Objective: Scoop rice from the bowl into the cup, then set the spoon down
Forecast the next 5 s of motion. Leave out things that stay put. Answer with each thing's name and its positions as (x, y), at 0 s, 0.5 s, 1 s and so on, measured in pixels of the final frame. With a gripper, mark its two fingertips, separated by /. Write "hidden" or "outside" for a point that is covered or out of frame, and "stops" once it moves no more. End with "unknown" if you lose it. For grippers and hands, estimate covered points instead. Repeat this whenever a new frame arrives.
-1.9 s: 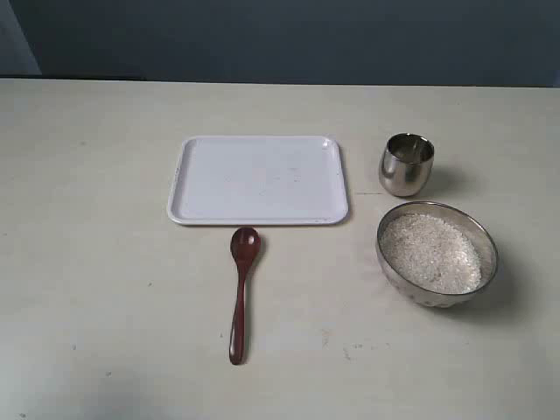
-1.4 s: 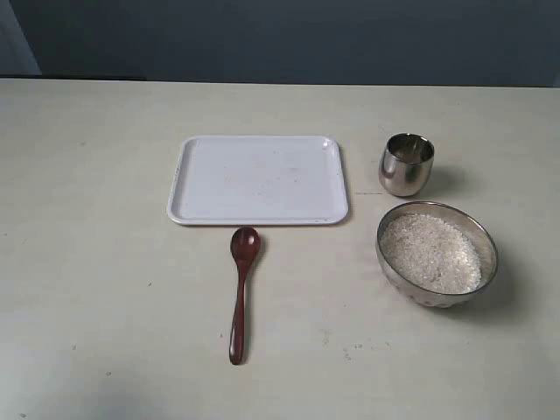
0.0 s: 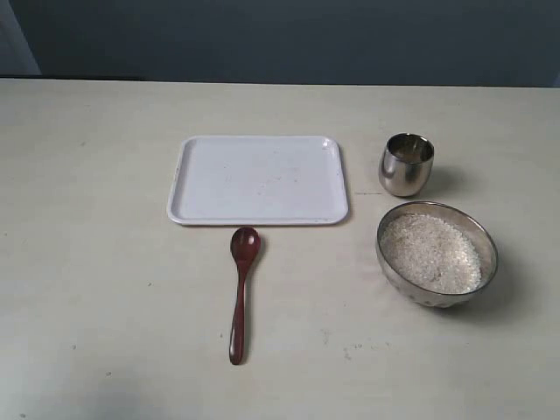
robot's right gripper: outside outside outside outside (487, 181)/(487, 181) (292, 272)/(292, 272) (221, 270)/(221, 270) (201, 313)/(233, 304) (213, 314)/(238, 304) (205, 326)/(252, 312) (226, 332)/(241, 327)

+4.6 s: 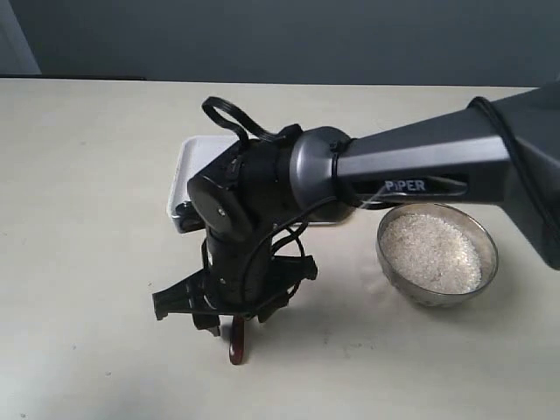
dark red wooden spoon: (242, 291) (248, 280) (255, 269) (316, 154) (404, 47) (486, 57) (455, 68) (516, 77) (528, 71) (512, 44) (497, 90)
robot's right gripper: (209, 332)/(254, 319) (226, 332)/(241, 327) (272, 307)/(285, 296) (325, 197)/(337, 181) (425, 84)/(442, 70) (502, 101)/(520, 92) (460, 116)/(479, 112) outside (534, 118)/(552, 119) (500, 81)/(517, 84) (509, 154)/(524, 148)

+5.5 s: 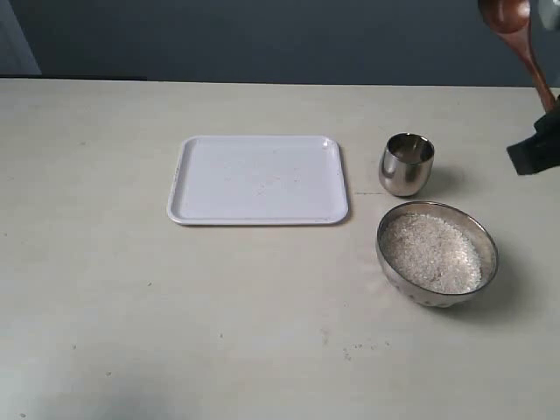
dark red wooden spoon: (535, 72) (517, 174) (499, 216) (474, 225) (463, 236) (472, 246) (481, 255) (472, 257) (468, 258) (477, 263) (480, 270)
robot's right gripper: (548, 133)/outside outside outside (551, 257)/(558, 239) (531, 227)/(538, 210) (556, 294)/outside (557, 277)/outside (531, 261)/(532, 243) (530, 264)/(530, 246) (530, 277)/(529, 259) (531, 299)/(533, 281)

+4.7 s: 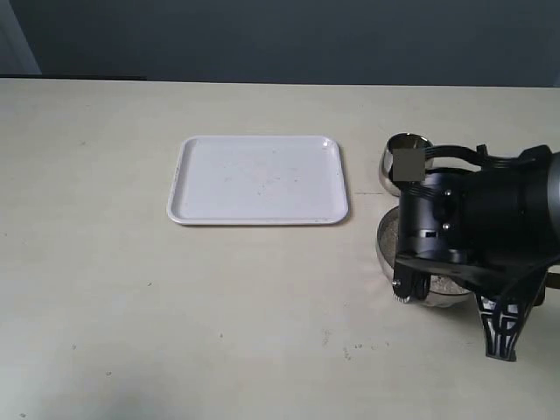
dark red wooden spoon: (481, 266) (479, 273) (479, 273) (489, 245) (485, 203) (471, 166) (465, 148) (465, 136) (465, 134) (467, 129) (468, 135)
robot's right gripper: (530, 291)/(530, 273) (539, 303)/(543, 286) (517, 316)/(526, 301) (539, 305)/(551, 291) (522, 226)/(535, 215) (486, 193)/(497, 183) (488, 181)/(498, 170) (490, 166)/(498, 154) (501, 162)/(509, 150) (500, 150)/(508, 137) (506, 161)/(513, 147)

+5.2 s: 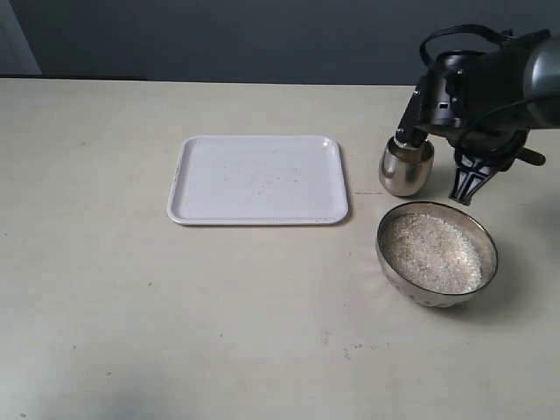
dark red wooden spoon: (469, 138) (471, 137) (456, 144) (456, 147) (425, 127) (327, 123) (262, 138) (251, 156) (249, 162) (237, 198) (241, 199)
robot's right gripper: (506, 157)/(513, 144) (508, 154)/(516, 141) (490, 166)/(498, 153) (489, 171)/(497, 158) (462, 161)/(472, 149) (351, 148)/(358, 136) (284, 167)/(290, 156) (276, 176)/(283, 165) (275, 191)/(281, 180) (282, 206)/(300, 179) (314, 113)/(314, 113)

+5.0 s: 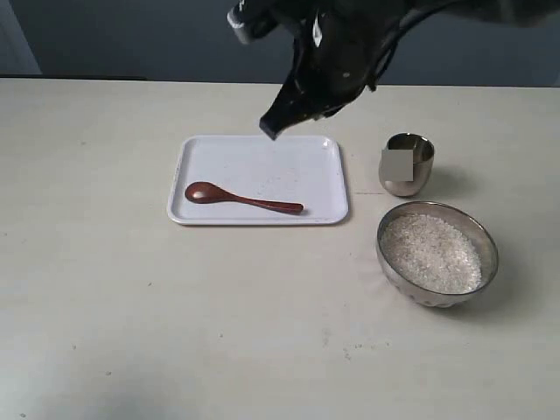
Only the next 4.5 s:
robot's right gripper: (314, 113)/(314, 113) (381, 52)/(381, 52) outside outside outside outside outside outside stops

